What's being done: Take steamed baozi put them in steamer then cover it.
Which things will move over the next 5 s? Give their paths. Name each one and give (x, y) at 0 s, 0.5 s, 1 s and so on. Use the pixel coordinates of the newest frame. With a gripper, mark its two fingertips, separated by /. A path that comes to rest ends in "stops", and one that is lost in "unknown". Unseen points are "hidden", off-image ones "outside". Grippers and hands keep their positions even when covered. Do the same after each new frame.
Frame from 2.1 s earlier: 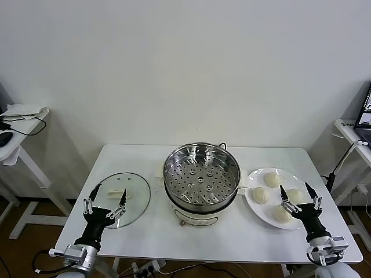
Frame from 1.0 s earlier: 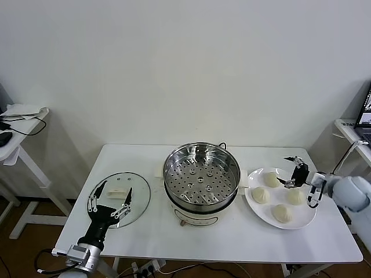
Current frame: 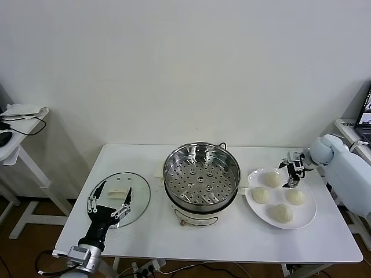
white baozi: (272, 180) (272, 180) (274, 177) (275, 174) (275, 167) (256, 145) (223, 146) (213, 153) (203, 160) (201, 164) (201, 164)
robot's left gripper: (104, 181)/(130, 188) (105, 182)/(132, 189) (106, 182)/(133, 190) (107, 183)/(134, 190) (108, 183)/(135, 191) (107, 183)/(134, 192) (102, 184)/(129, 193) (99, 185)/(126, 194) (99, 187)/(126, 195) stops
robot's right gripper: (281, 169)/(284, 187) (277, 170)/(279, 188) (276, 173)/(278, 188) (277, 173)/(279, 188) (276, 155)/(283, 170) (247, 136)/(263, 147) (213, 143)/(231, 149) (201, 154)/(218, 159) (197, 157)/(213, 162) (196, 159)/(214, 164) (201, 152)/(221, 160)

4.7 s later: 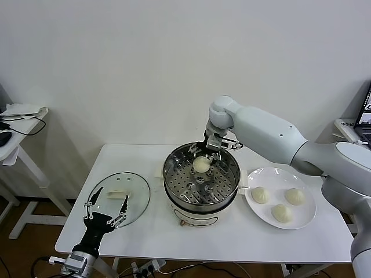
white baozi: (260, 195) (260, 195) (260, 195) (260, 195) (260, 195) (260, 195) (260, 195) (259, 195) (264, 191) (268, 177) (240, 168)
robot's left gripper: (101, 187)/(127, 196) (103, 188)/(129, 197) (106, 188)/(133, 198) (107, 188)/(134, 198) (108, 189)/(134, 199) (108, 190)/(134, 200) (108, 191)/(134, 200) (108, 191)/(134, 200) (109, 190)/(135, 199) (110, 189)/(136, 199) (110, 187)/(137, 197)
robot's right gripper: (195, 158)/(215, 164) (215, 145)/(235, 156) (261, 157)/(275, 176) (271, 173)/(279, 193) (266, 180)/(271, 199) (262, 184)/(267, 203) (260, 185)/(264, 204) (261, 187)/(264, 202) (266, 182)/(270, 197) (268, 167)/(271, 184) (238, 158)/(242, 176)

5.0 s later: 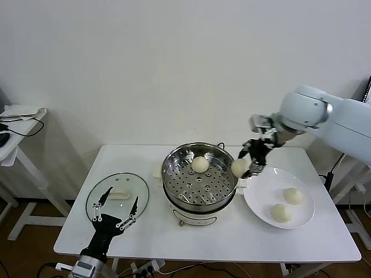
white baozi: (240, 168) (220, 170) (200, 173) (180, 175) stops
white baozi: (282, 213) (282, 213) (282, 213) (282, 213) (282, 213) (282, 213) (282, 213) (282, 213) (282, 213) (282, 213) (284, 202)
robot's right gripper: (238, 158)/(242, 176) (203, 156)/(207, 174) (186, 161)/(189, 177) (181, 164)/(184, 182) (199, 154)/(203, 173) (257, 162)/(265, 183) (284, 190)/(295, 211) (285, 200)/(294, 220) (282, 203)/(291, 224) (282, 205)/(289, 222) (285, 192)/(292, 208)

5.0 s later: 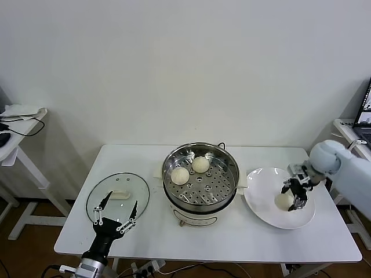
white baozi: (284, 202) (268, 160) (228, 153) (201, 178) (197, 193) (199, 196) stops
robot's right gripper: (285, 192)/(292, 208) (267, 148)/(279, 165) (221, 148)/(240, 158) (194, 175)/(214, 178) (190, 190)/(210, 192) (193, 193)/(215, 195) (208, 167)/(231, 175) (266, 161)/(281, 180) (293, 174)/(301, 193) (298, 183)/(303, 202) (296, 186)/(301, 204)

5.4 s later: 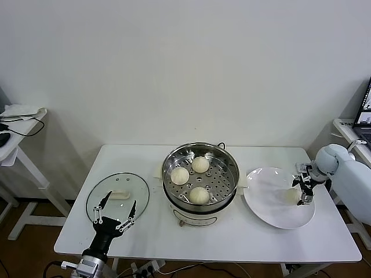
white baozi: (294, 196) (293, 196) (295, 183) (273, 175) (243, 170) (223, 170) (218, 175) (217, 179) stops
robot's left gripper: (110, 192)/(135, 201) (110, 192)/(136, 201) (111, 190)/(137, 200) (111, 189)/(137, 199) (111, 187)/(137, 197) (107, 186)/(133, 196) (106, 187)/(132, 196) (105, 187)/(131, 197) (105, 188)/(131, 197) (104, 184)/(131, 192) (95, 177)/(123, 183)
robot's right gripper: (297, 186)/(301, 205) (296, 189)/(300, 204) (298, 179)/(301, 194) (284, 157)/(287, 174) (246, 155)/(250, 174) (225, 161)/(230, 178) (222, 166)/(226, 182) (221, 170)/(225, 186) (220, 166)/(224, 185) (234, 146)/(236, 166) (254, 112)/(242, 131)

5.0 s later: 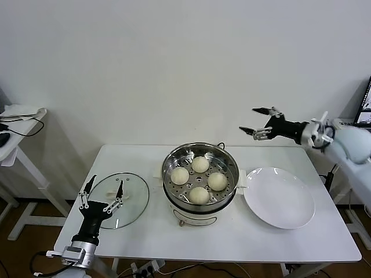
glass lid with white handle: (118, 200) (118, 200) (118, 200) (118, 200) (118, 200) (118, 200) (117, 200) (113, 197) (102, 186) (107, 172) (130, 169)
robot's left gripper: (94, 176)/(122, 182) (91, 172)/(119, 177) (94, 181)/(119, 190) (109, 192)/(119, 205) (113, 187)/(118, 199) (115, 180)/(118, 193) (117, 177)/(120, 186) (117, 180)/(118, 182) (103, 170)/(104, 171) (98, 148)/(99, 150) (141, 145)/(141, 148)
robot's right gripper: (255, 111)/(243, 129) (297, 133)/(274, 139) (314, 166)/(288, 164) (315, 177)/(289, 172) (315, 179)/(289, 174) (313, 180)/(288, 175) (309, 183)/(284, 179) (306, 184)/(281, 180) (307, 181)/(282, 177) (310, 184)/(285, 179) (315, 187)/(289, 182)

